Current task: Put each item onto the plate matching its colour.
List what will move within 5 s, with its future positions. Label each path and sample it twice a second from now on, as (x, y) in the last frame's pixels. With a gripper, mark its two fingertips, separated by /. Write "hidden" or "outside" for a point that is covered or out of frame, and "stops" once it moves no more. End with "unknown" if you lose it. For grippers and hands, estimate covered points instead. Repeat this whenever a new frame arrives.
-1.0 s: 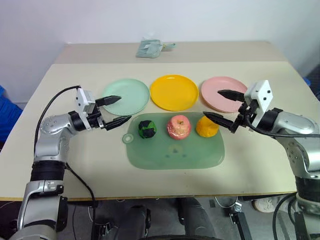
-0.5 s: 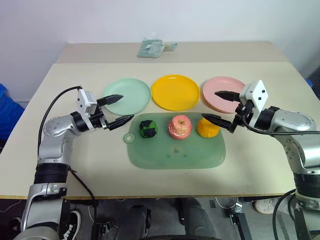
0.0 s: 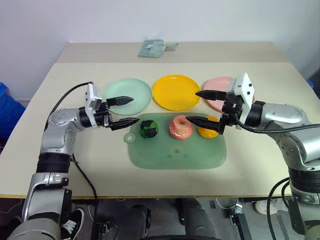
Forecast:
green and black ball: (148, 129) (148, 129) (143, 121) (136, 108) (128, 95) (127, 92) stops
pink apple: (180, 127) (180, 127) (180, 127) (180, 127) (180, 127) (180, 127) (180, 127) (194, 94) (221, 79) (229, 85) (233, 84)
yellow-orange fruit: (208, 127) (208, 127) (208, 127) (208, 127) (208, 127) (208, 127) (208, 127) (208, 127) (207, 127) (206, 127) (201, 111)
left gripper: (134, 99)/(140, 119) (146, 113)/(150, 133) (145, 107)/(151, 125) (137, 92)/(145, 108) (129, 77)/(140, 91) (134, 101)/(139, 119) (135, 107)/(139, 127) (134, 104)/(139, 122) (135, 97)/(141, 116) (135, 102)/(140, 121) (133, 103)/(139, 121)
right gripper: (195, 94)/(185, 118) (188, 102)/(180, 128) (188, 103)/(181, 128) (189, 103)/(182, 128) (191, 104)/(183, 128) (187, 108)/(177, 127) (183, 114)/(173, 129) (200, 84)/(187, 94) (217, 82)/(204, 92) (207, 105)/(195, 120) (204, 100)/(190, 116)

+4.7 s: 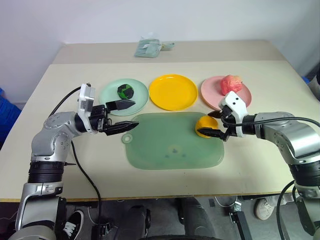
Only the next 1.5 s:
yellow-orange fruit: (206, 127) (197, 101) (185, 92) (175, 94)
left gripper: (135, 103)/(139, 122) (132, 103)/(138, 121) (128, 103)/(138, 120) (126, 103)/(138, 119)
right gripper: (207, 114)/(197, 130) (201, 91)/(186, 106) (195, 73)/(178, 86) (195, 65)/(178, 77)

